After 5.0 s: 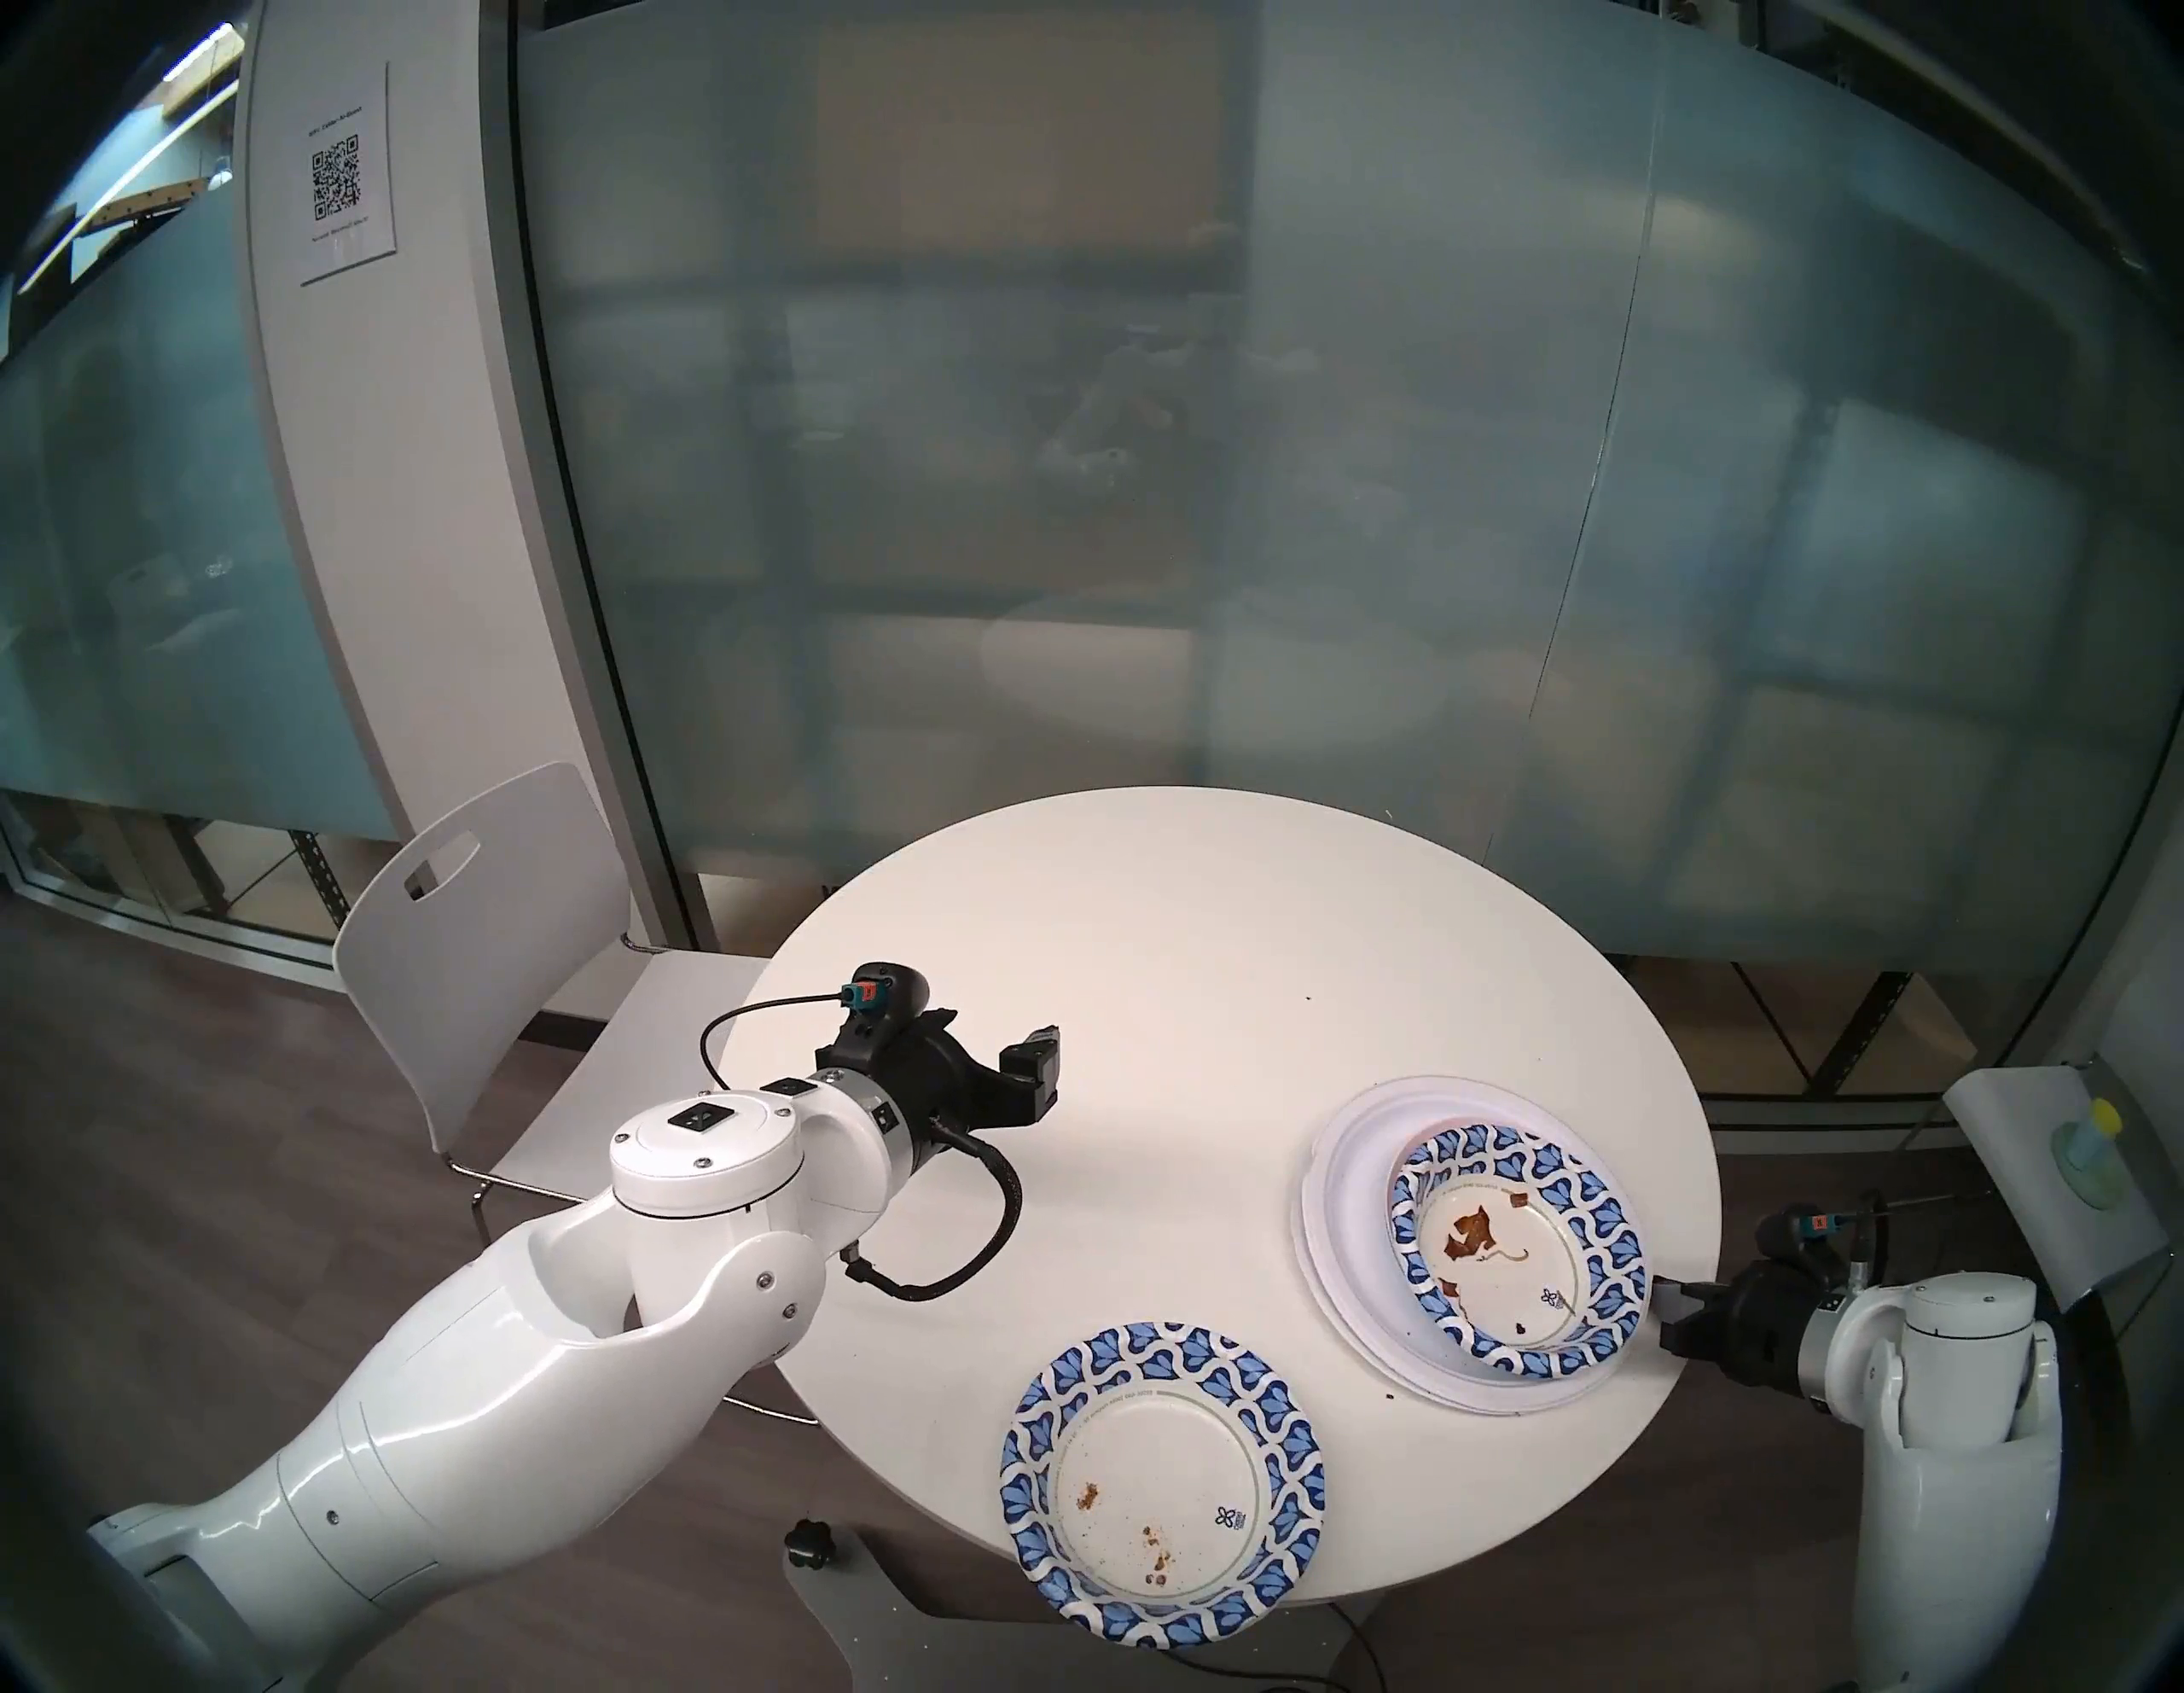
pink plate: [1508, 1236] [1495, 1232] [1451, 1222] [1405, 1213] [1377, 1209] [1372, 1208] [1370, 1208] [1368, 1208] [1368, 1208] [1357, 1197] [1345, 1186]
lavender plate: [1474, 1232] [1460, 1229] [1419, 1222] [1374, 1216] [1343, 1215] [1338, 1215] [1338, 1215] [1338, 1215] [1338, 1215] [1326, 1204] [1314, 1192]
large white plate: [1471, 1253] [1457, 1249] [1413, 1242] [1368, 1236] [1336, 1236] [1331, 1236] [1331, 1236] [1331, 1236] [1331, 1236] [1320, 1222] [1308, 1209]
small blue patterned paper plate: [1519, 1249] [1505, 1246] [1461, 1234] [1415, 1224] [1390, 1216] [1386, 1215] [1384, 1217] [1382, 1219] [1382, 1219] [1371, 1207] [1358, 1196]
robot's left gripper: [952, 1012]/[1051, 1026] [934, 1009]/[1033, 1022] [922, 1007]/[1021, 1019] [912, 1004]/[1011, 1016] [909, 1002]/[1007, 1013] [909, 1003]/[1006, 1012] [921, 1005]/[1017, 1015] [932, 1008]/[1029, 1020] [934, 1009]/[1032, 1022] [905, 1011]/[1003, 1020] [866, 1001]/[963, 1006]
robot's right gripper: [1650, 1287]/[1640, 1288] [1630, 1262]/[1620, 1263] [1587, 1230]/[1577, 1231] [1536, 1195]/[1526, 1196] [1496, 1163]/[1486, 1164] [1535, 1171]/[1521, 1173] [1515, 1263]/[1499, 1266] [1554, 1312]/[1535, 1317] [1533, 1372]/[1515, 1376] [1497, 1347]/[1480, 1351] [1462, 1307]/[1445, 1310]

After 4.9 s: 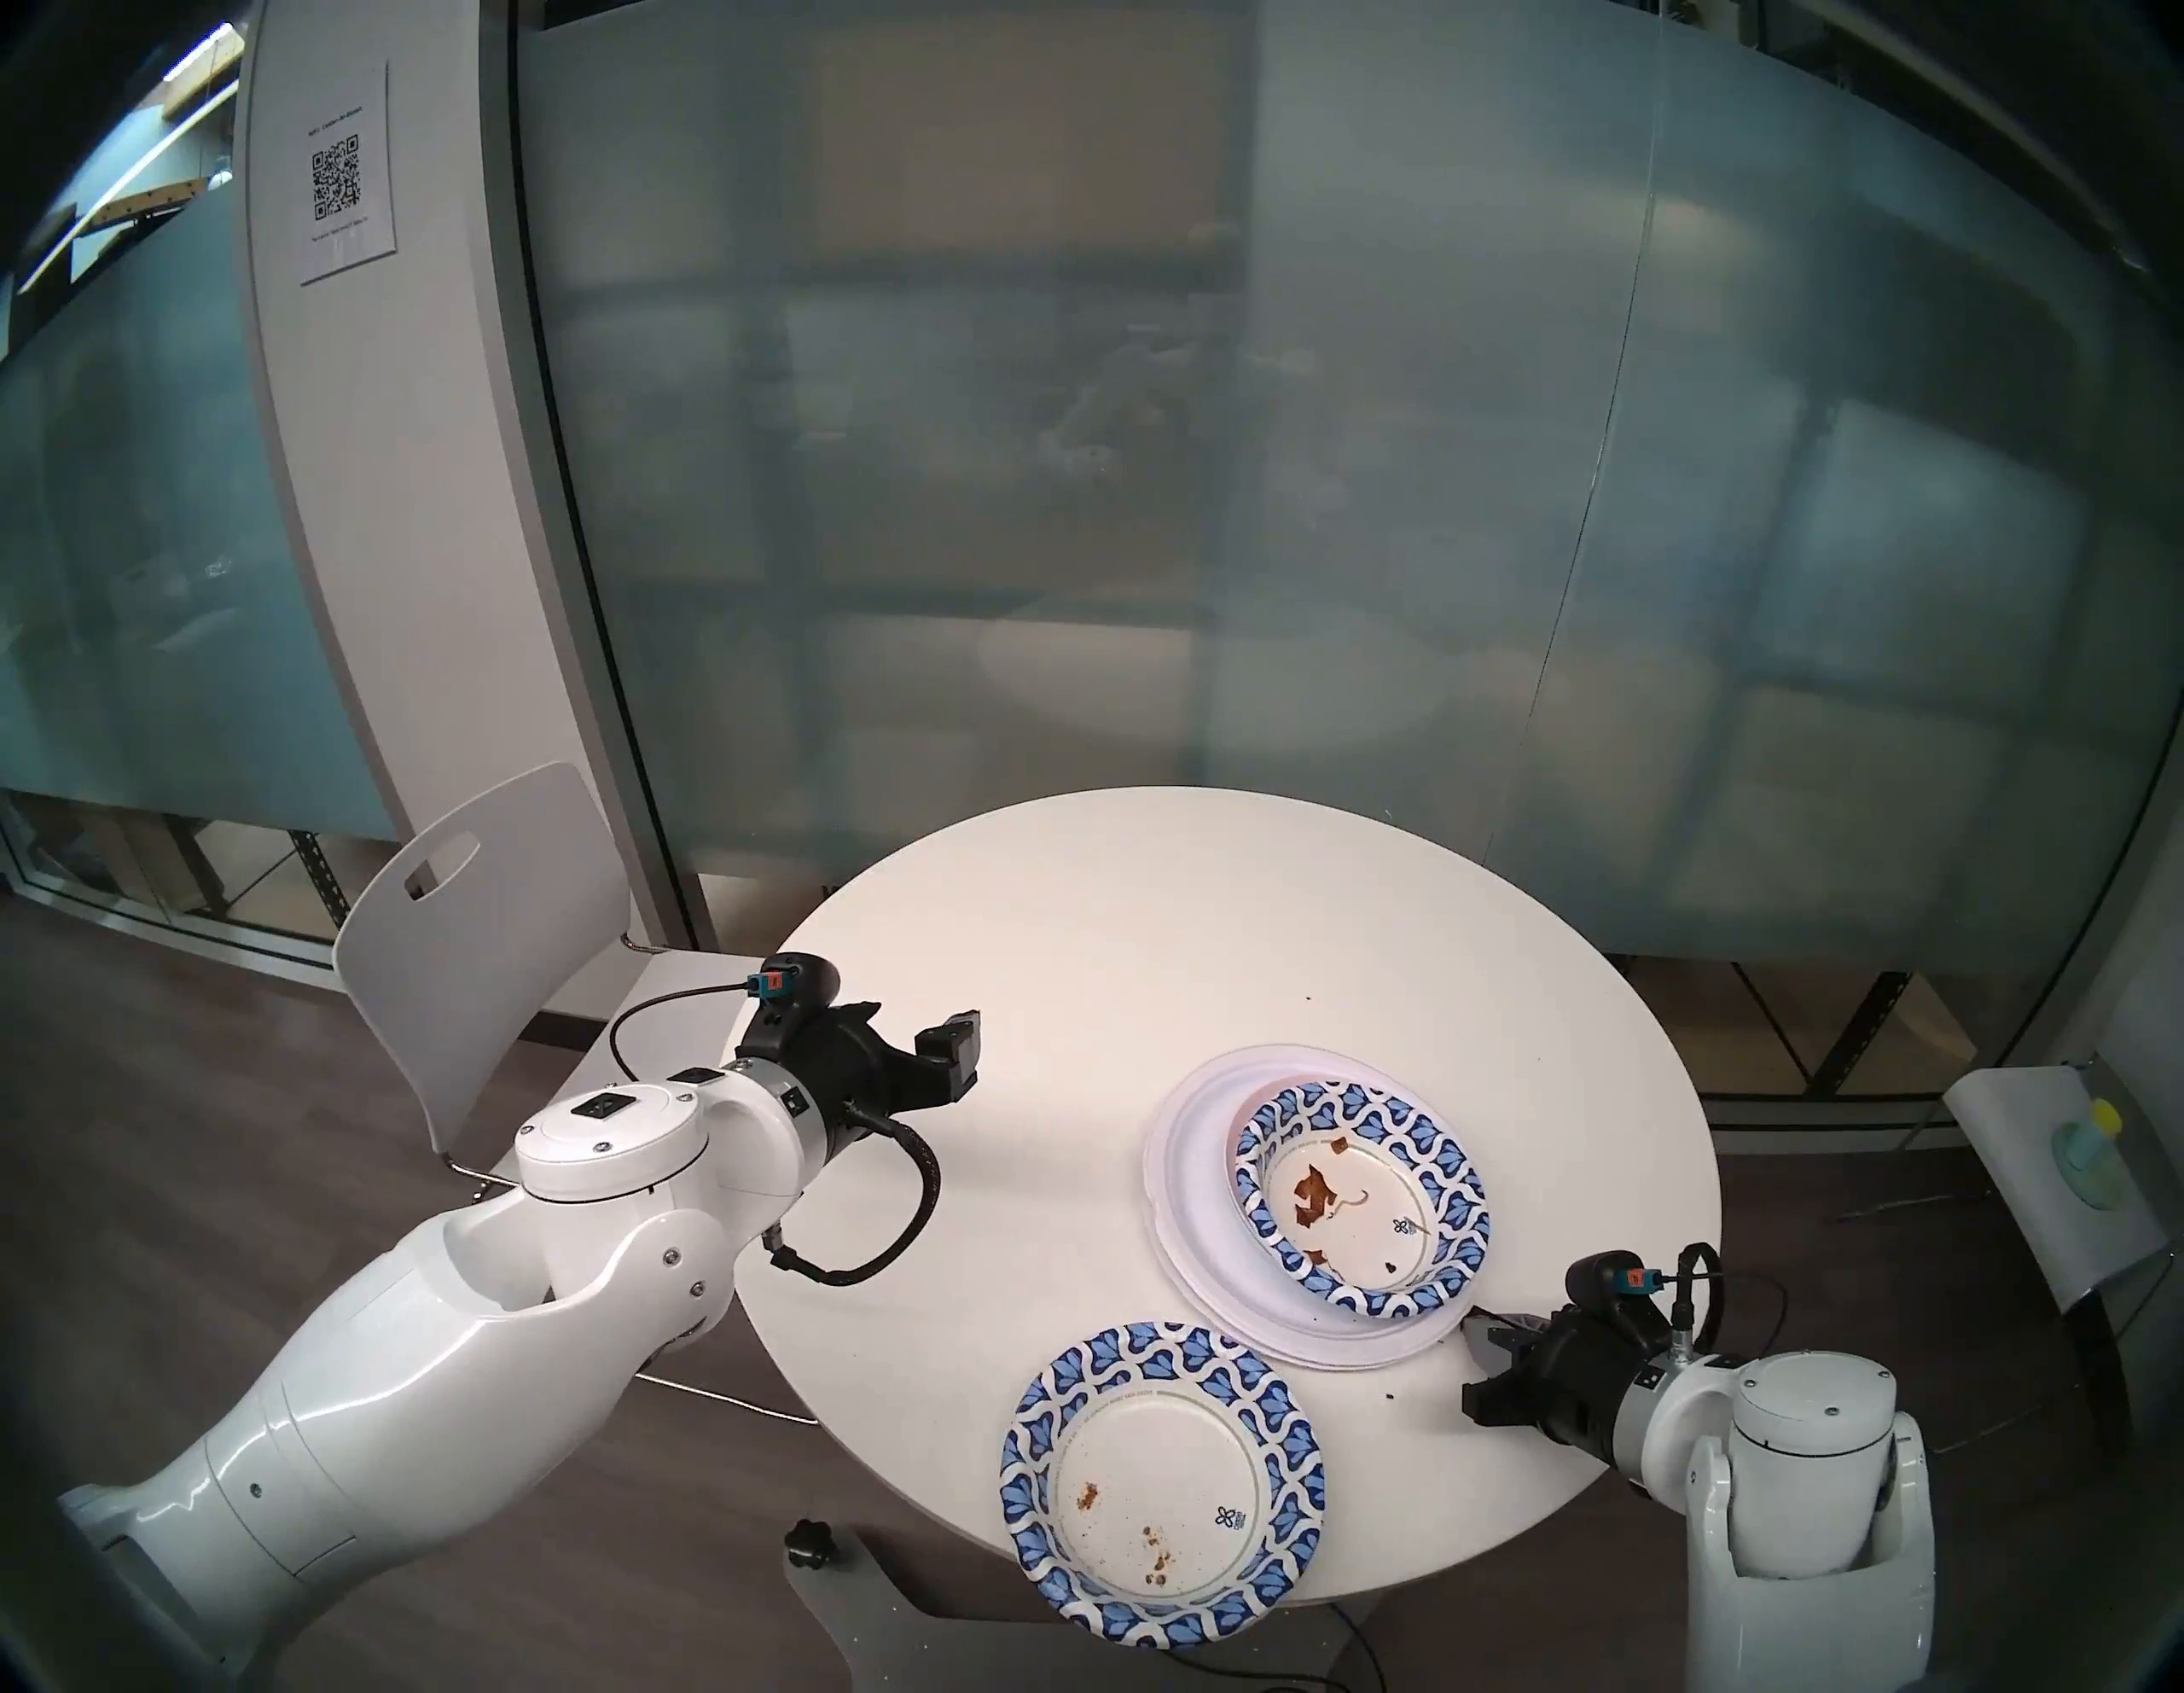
pink plate: [1348, 1188] [1333, 1176] [1318, 1165] [1304, 1154] stops
lavender plate: [1317, 1195] [1302, 1183] [1288, 1172] [1273, 1161] stops
large white plate: [1310, 1212] [1297, 1200] [1283, 1189] [1270, 1178] stops
small blue patterned paper plate: [1362, 1198] [1346, 1187] [1330, 1175] [1314, 1164] stops
robot's left gripper: [877, 1005]/[974, 1011] [839, 997]/[935, 1001] [830, 1019]/[925, 1023] [840, 1019]/[935, 1024] [856, 1020]/[950, 1028] [885, 1027]/[981, 1037] [882, 1024]/[980, 1033] [870, 1016]/[967, 1024] [861, 1028]/[957, 1035] [848, 1016]/[946, 1023] [844, 1018]/[941, 1025]
robot's right gripper: [1469, 1315]/[1452, 1319] [1427, 1275]/[1410, 1279] [1444, 1286]/[1427, 1291] [1383, 1335]/[1365, 1340] [1321, 1409]/[1302, 1417] [1332, 1457]/[1300, 1471] [1358, 1449]/[1290, 1477] [1342, 1437]/[1268, 1465] [1330, 1422]/[1262, 1448] [1310, 1426]/[1254, 1447] [1287, 1403]/[1267, 1411]

